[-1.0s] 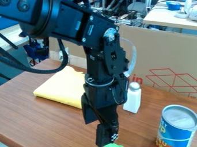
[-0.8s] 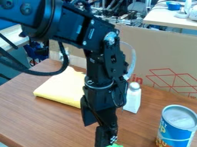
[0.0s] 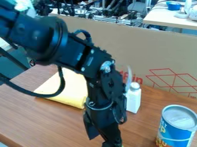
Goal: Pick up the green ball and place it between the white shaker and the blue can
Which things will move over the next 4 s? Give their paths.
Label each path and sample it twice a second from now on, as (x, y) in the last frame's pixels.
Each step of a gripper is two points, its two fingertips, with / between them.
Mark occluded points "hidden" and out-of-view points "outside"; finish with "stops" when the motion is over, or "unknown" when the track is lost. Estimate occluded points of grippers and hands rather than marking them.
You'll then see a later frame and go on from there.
green ball: (113, 146) (113, 146) hidden hidden (116, 123) (124, 118) (146, 114) (147, 116) (155, 106)
blue soup can: (177, 130) (177, 130) (177, 130) (177, 130) (177, 130) (178, 129) (182, 129) stops
black robot gripper: (91, 139)/(106, 146) outside outside outside (103, 129)/(119, 143) (112, 123)/(128, 135) (133, 118)/(150, 130) (132, 123)/(146, 133) (125, 125)/(139, 134)

